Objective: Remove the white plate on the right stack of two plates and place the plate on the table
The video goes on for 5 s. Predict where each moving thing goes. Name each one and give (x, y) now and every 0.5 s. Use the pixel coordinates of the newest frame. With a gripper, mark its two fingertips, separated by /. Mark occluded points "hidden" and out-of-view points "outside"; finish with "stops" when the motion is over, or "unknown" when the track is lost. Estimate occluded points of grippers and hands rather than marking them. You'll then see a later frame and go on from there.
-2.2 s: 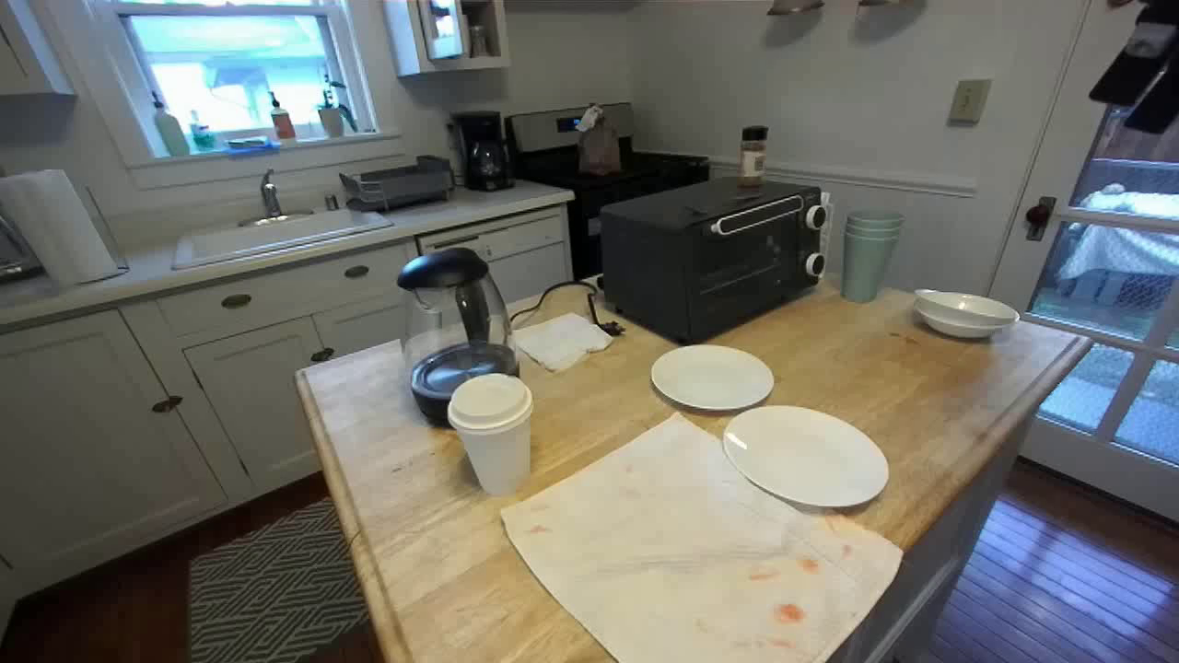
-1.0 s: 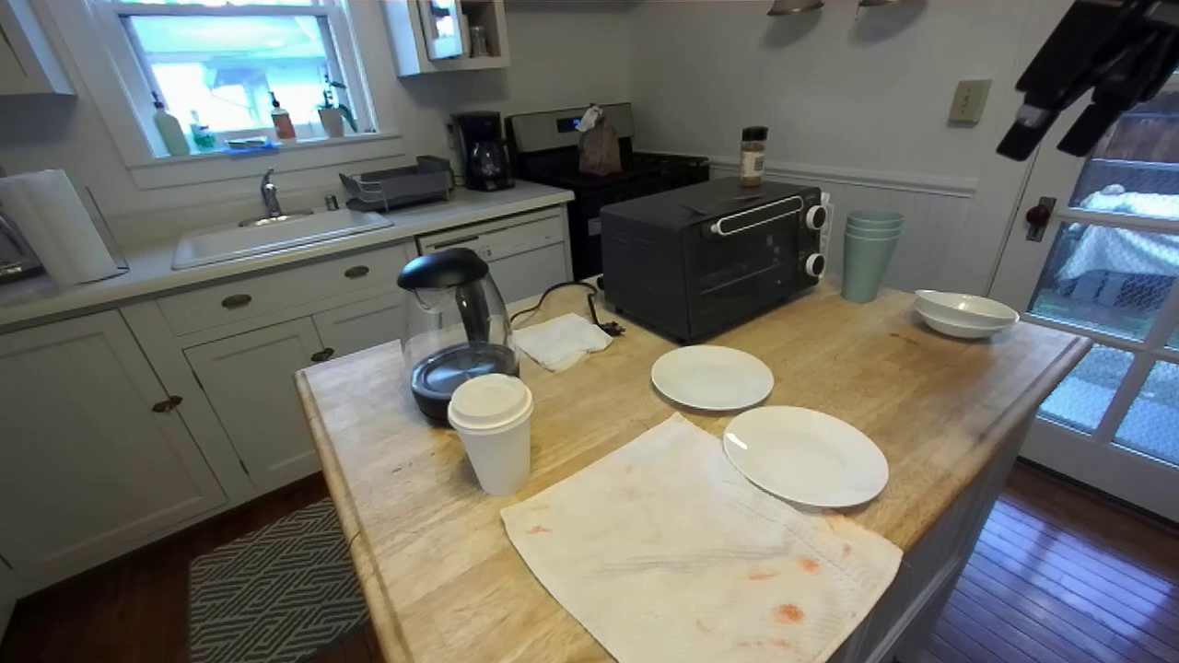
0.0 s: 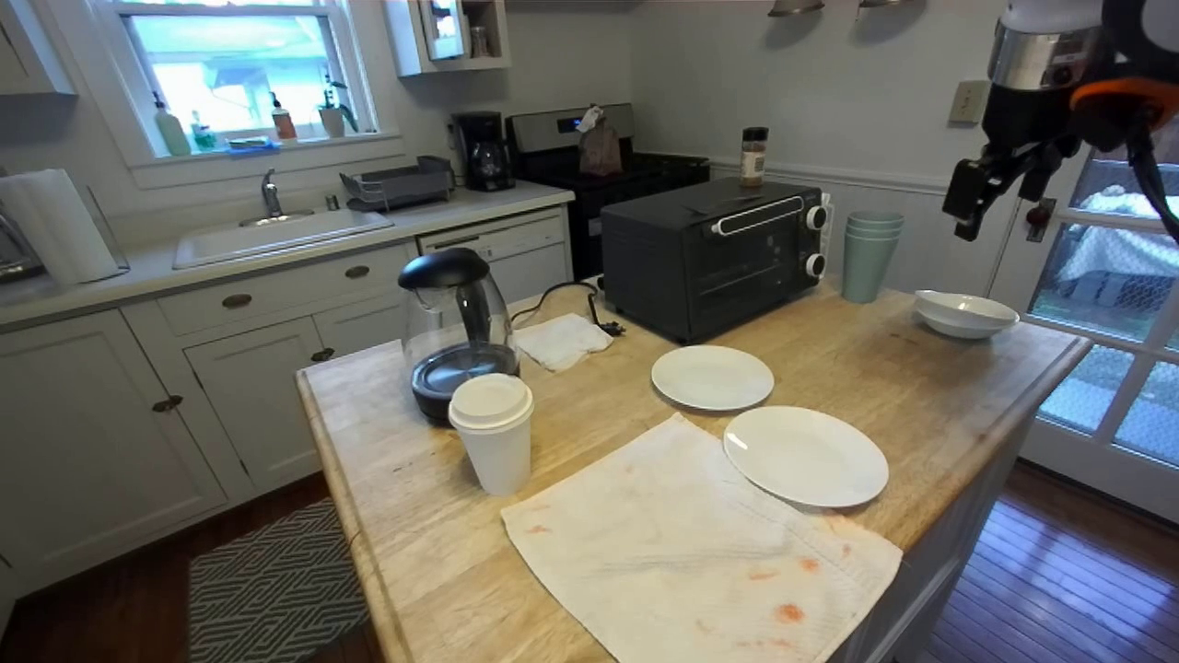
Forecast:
gripper: (1027, 199)/(967, 235) (1030, 213)/(971, 248) (1007, 251)/(953, 281) (971, 284)/(927, 310) (968, 287)/(926, 315) (969, 294)/(927, 322) (964, 302)/(932, 323) (962, 300)/(932, 320) (959, 301)/(933, 317) (953, 304)/(932, 317) (951, 308)/(936, 318)

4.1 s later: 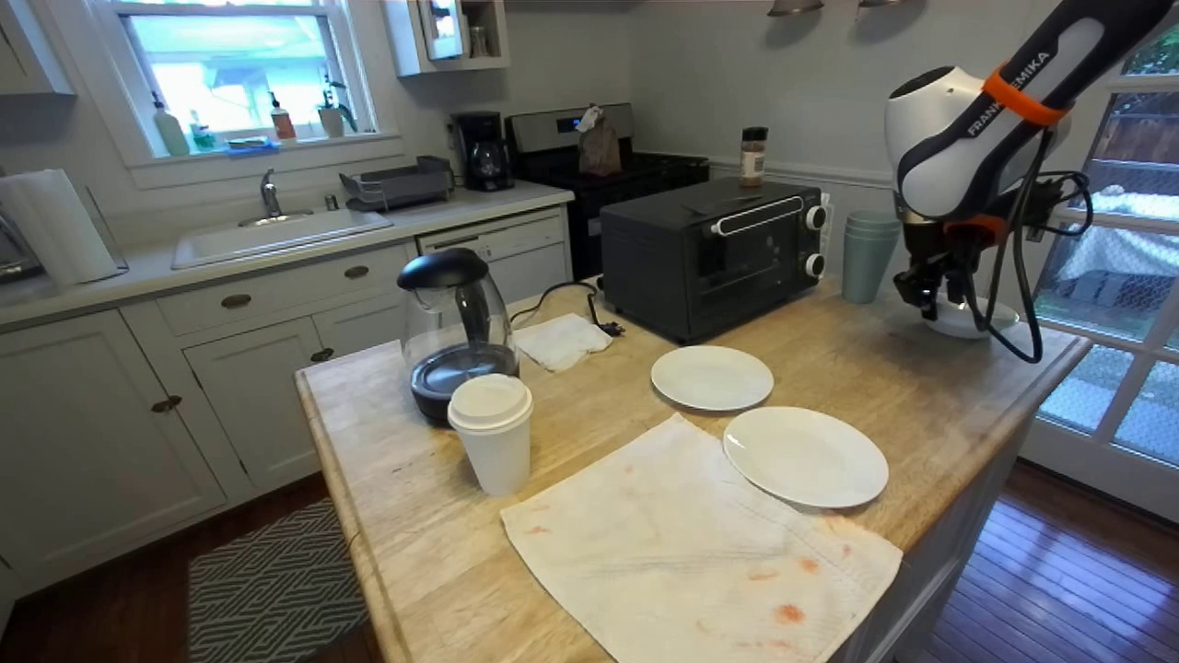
gripper: (957, 301)/(933, 317) (953, 305)/(933, 317) (951, 309)/(937, 318) (946, 309)/(938, 314) (942, 309)/(939, 312) (942, 306)/(938, 308) (940, 303)/(937, 306) (933, 297)/(930, 299) (932, 296)/(929, 298) (936, 278)/(933, 280) (923, 286)/(920, 289)

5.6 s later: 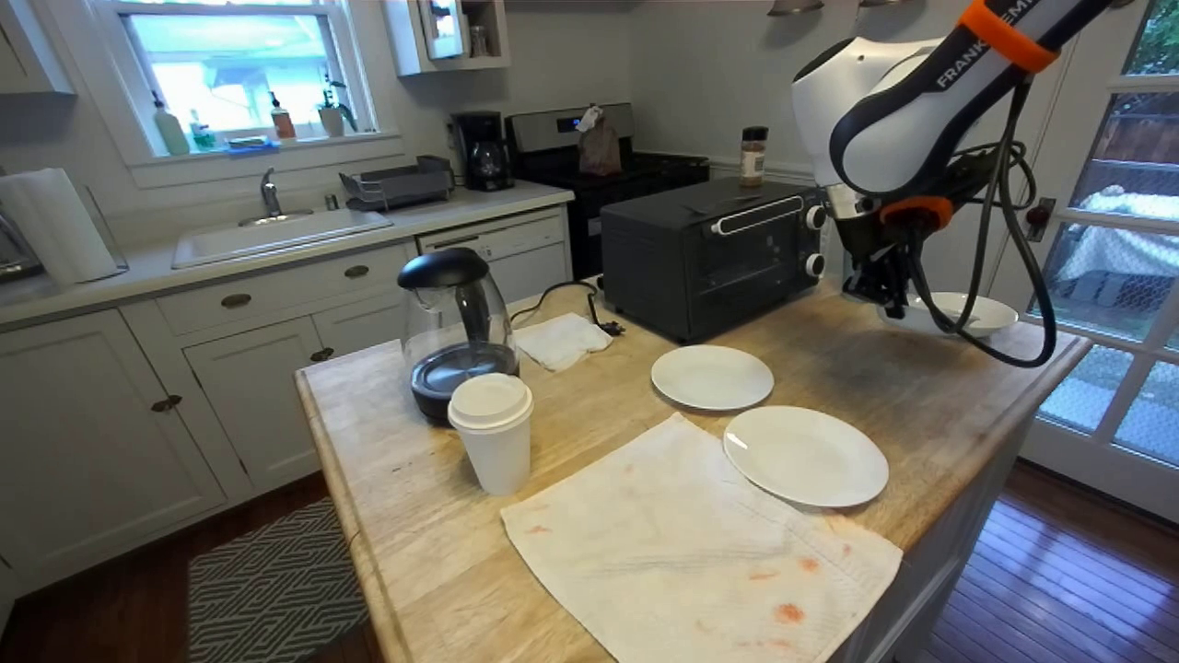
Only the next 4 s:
white shallow bowl-like plate: (928, 320) (915, 338) (910, 342) (907, 346) stops
gripper: (901, 312)/(899, 315) (885, 334)/(882, 337) (878, 344)/(875, 347) (879, 343)/(875, 346) (888, 331)/(860, 353) (894, 309)/(850, 342) (921, 285)/(880, 307) (950, 267)/(908, 281) (958, 256)/(916, 269)

